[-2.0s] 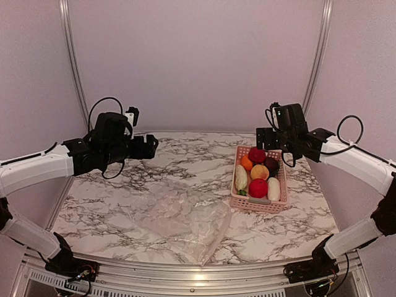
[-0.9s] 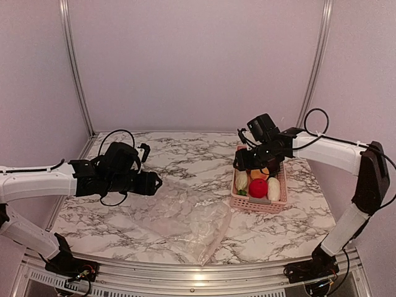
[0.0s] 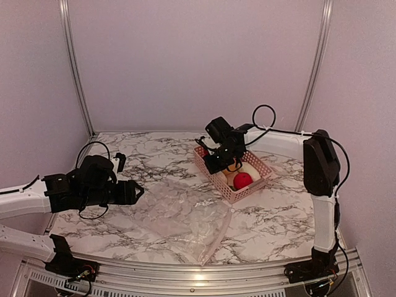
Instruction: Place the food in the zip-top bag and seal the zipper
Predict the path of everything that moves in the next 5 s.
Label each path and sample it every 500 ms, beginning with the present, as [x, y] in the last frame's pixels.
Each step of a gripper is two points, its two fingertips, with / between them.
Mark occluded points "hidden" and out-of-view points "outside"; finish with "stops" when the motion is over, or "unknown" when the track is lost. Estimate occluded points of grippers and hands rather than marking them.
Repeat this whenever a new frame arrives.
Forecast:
clear zip-top bag: [183, 220] [183, 220] [183, 220] [183, 220] [183, 220] [175, 216] [155, 204] [149, 190] [154, 186] [160, 180] [163, 176]
pink plastic basket: [233, 171] [218, 168] stops
dark red pomegranate: [212, 152] [196, 152] [198, 152] [199, 152] [199, 152] [199, 152] [199, 152] hidden hidden hidden hidden
bright red apple: [243, 181] [233, 180] stops
round yellow fruit: [230, 167] [215, 166] stops
bumpy white gourd with green tip: [220, 177] [208, 177] [208, 177] [208, 177] [208, 177] [208, 177] hidden [208, 177] stops
smooth white radish: [250, 171] [236, 168] stops
robot's left gripper: [128, 191]/[144, 191] [124, 190]/[138, 190] [175, 185]/[191, 195] [220, 222]/[234, 240] [222, 223]/[235, 240] [210, 224]/[215, 230] [185, 188]/[185, 188] [170, 161]/[170, 161] [167, 156]/[168, 156] [167, 156]/[178, 156] [172, 151]/[173, 151]
robot's right gripper: [210, 170]/[210, 170] [195, 169]/[203, 165] [233, 172]/[244, 171] [263, 196]/[273, 198] [263, 198]/[273, 200] [263, 192]/[273, 193] [247, 181]/[257, 183] [191, 146]/[202, 148] [178, 162]/[189, 164] [179, 154]/[179, 154] [181, 151]/[181, 151]

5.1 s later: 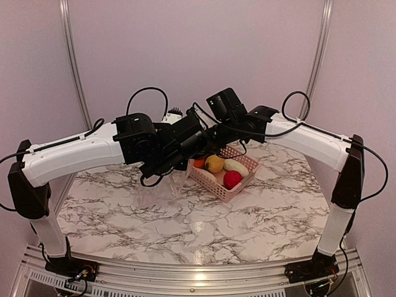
clear zip-top bag: [164, 176] [166, 171] [156, 169] [144, 163] [148, 165] [153, 168] [159, 173] [162, 175] [159, 175] [156, 174] [166, 172]
pink plastic basket: [218, 168] [218, 168] [218, 168] [218, 168] [220, 175] [222, 183] stops
dark red pomegranate: hidden [199, 152] [199, 152] [199, 152] [203, 154] [208, 159] [210, 163] [208, 163] [207, 161] [207, 146] [200, 125]
bright red apple: [233, 180] [233, 180] [233, 180] [233, 180] [233, 188] [232, 198] [230, 202] stops
round yellow fruit: [214, 164] [214, 164] [214, 164] [214, 164] hidden hidden [222, 182] stops
orange: [196, 160] [196, 160] [196, 160] [196, 160] [199, 164] [203, 170] stops
dark purple fruit: hidden [212, 152] hidden [212, 152] hidden hidden [226, 169] stops
bumpy white gourd with green tip: [208, 177] [208, 177] [208, 177] [208, 177] [207, 184] [206, 192] [206, 196] stops
smooth white radish: [236, 168] [236, 168] [236, 168] [236, 168] [239, 177] [241, 188] [241, 192] stops
robot's left gripper: [171, 151]/[171, 151] [155, 143]/[156, 143] [144, 144]/[144, 144] [132, 148]/[132, 148] [134, 154]/[134, 154] [137, 154]/[138, 154] [151, 160]/[152, 160] [155, 161]/[155, 162] [154, 160]/[154, 161] [138, 153]/[138, 153] [173, 155]/[173, 155]
robot's right gripper: [183, 151]/[183, 151] [192, 149]/[196, 149] [183, 142]/[194, 144] [225, 150]/[230, 151] [226, 183]/[230, 183] [214, 207]/[219, 204] [211, 152]/[228, 151] [204, 158]/[220, 159] [202, 161]/[213, 162] [209, 138]/[221, 140] [199, 123]/[209, 126]

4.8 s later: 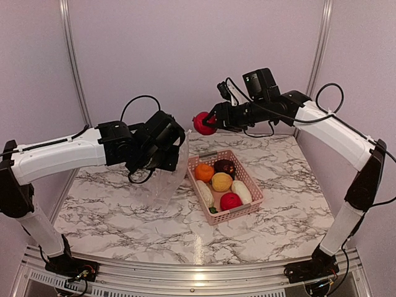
clear zip-top bag: [164, 173] [170, 168] [174, 162] [170, 164] [174, 162] [139, 142] [135, 168] [141, 169] stops
dark red pomegranate: [205, 123] [191, 129] [190, 139] [191, 153] [170, 179] [142, 172] [112, 185] [120, 183] stops
robot's left gripper: [168, 156]/[168, 156] [175, 151]/[176, 151] [175, 143]/[176, 142] [176, 141]/[176, 141] [170, 142]/[170, 141] [106, 108]/[106, 108] [145, 145]/[145, 145] [153, 147]/[154, 147] [153, 150]/[153, 150] stops
robot's right gripper: [203, 123]/[214, 126] [190, 128]/[199, 132] [190, 138]/[199, 142] [188, 153]/[200, 154] [187, 137]/[205, 140] [216, 134]/[232, 138] [215, 148]/[231, 150] [218, 172]/[234, 171] [224, 187]/[240, 185] [220, 200]/[238, 195] [220, 204]/[238, 198]

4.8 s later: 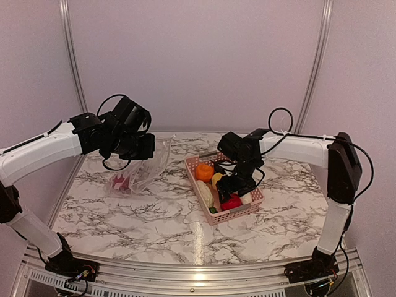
clear zip-top bag: [142, 170] [142, 170] [142, 170] [143, 170] [145, 169] [150, 168] [153, 166] [152, 164] [153, 149] [152, 139] [149, 152]
dark red pomegranate: [121, 183] [121, 183] [122, 183] [124, 183] [127, 183] [133, 183] [137, 184] [137, 184] [150, 176] [155, 174] [144, 186]
bright red apple: [230, 202] [230, 202] [220, 175] [196, 151] [176, 139] [171, 148] [169, 154] [151, 171] [153, 170] [160, 162] [150, 173]
robot's left gripper: [151, 151]/[151, 151] [152, 152]/[152, 152] [153, 151]/[153, 151] [155, 150]/[156, 150] [158, 146]/[159, 146] [158, 139]/[158, 138] [158, 137]/[159, 137] [158, 139]/[158, 139] [137, 119]/[137, 119] [141, 129]/[142, 129] [132, 122]/[133, 122]
robot's right gripper: [221, 202]/[238, 196] [223, 204]/[237, 199] [213, 174]/[228, 170] [189, 142]/[202, 140] [170, 140]/[181, 139] [169, 148]/[180, 147] [164, 156]/[179, 155] [163, 138]/[179, 136] [184, 137]/[200, 136] [200, 146]/[216, 145] [211, 170]/[227, 167]

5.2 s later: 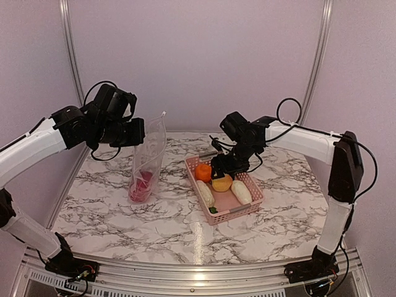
clear zip-top bag: [148, 160] [153, 163] [153, 164] [153, 165] [155, 165] [156, 166] [156, 167] [155, 167] [157, 168] [158, 170] [160, 170]
bright red apple: [145, 179] [150, 181] stops
round yellow fruit: [222, 182] [222, 182] [220, 182] [221, 183] [211, 158] [196, 127] [180, 132] [175, 136] [178, 149] [175, 151] [173, 156]
robot's left gripper: [143, 135]/[144, 135] [152, 141]/[152, 141] [152, 144]/[152, 144] [151, 146]/[151, 146] [152, 146]/[152, 146] [155, 148]/[155, 148] [157, 145]/[157, 145] [159, 141]/[159, 140] [161, 140]/[161, 140] [163, 143]/[163, 143] [166, 140]/[166, 139]
robot's right gripper: [213, 177]/[229, 174] [217, 183]/[235, 179] [212, 181]/[229, 177] [212, 186]/[229, 183] [216, 171]/[232, 168] [191, 129]/[208, 128] [173, 130]/[188, 133] [167, 137]/[182, 140] [169, 151]/[186, 152] [166, 151]/[182, 153] [161, 161]/[183, 162]

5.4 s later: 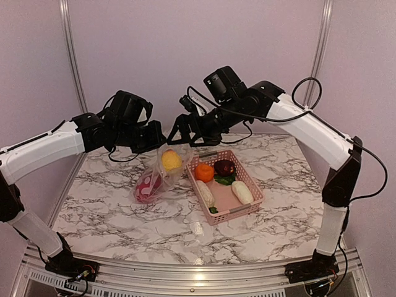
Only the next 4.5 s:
clear zip-top bag: [161, 170] [160, 166] [160, 164] [156, 151] [153, 152] [151, 163] [149, 165] stops
dark red pomegranate: [144, 193] [143, 193] [144, 193] [149, 189] [145, 186] [135, 186] stops
bright red apple: [152, 182] [150, 182] [150, 183] [154, 179] [152, 177] [146, 176] stops
round yellow fruit: [171, 161] [159, 180] [158, 180] [161, 173] [159, 173] [152, 178] [149, 179] stops
robot's left gripper: [165, 141]/[166, 140] [163, 141]/[163, 140] [160, 145]/[160, 145] [154, 139]/[154, 139] [144, 127]/[144, 127] [150, 145]/[150, 144] [148, 143]/[148, 143] stops
robot's right gripper: [168, 143]/[190, 146] [181, 158]/[200, 157] [181, 155]/[182, 155] [173, 136]/[173, 136] [166, 131]/[168, 132] [171, 139]/[188, 142] [202, 156]/[225, 154] [209, 169]/[226, 167] [205, 189]/[219, 186] [202, 194]/[215, 191]

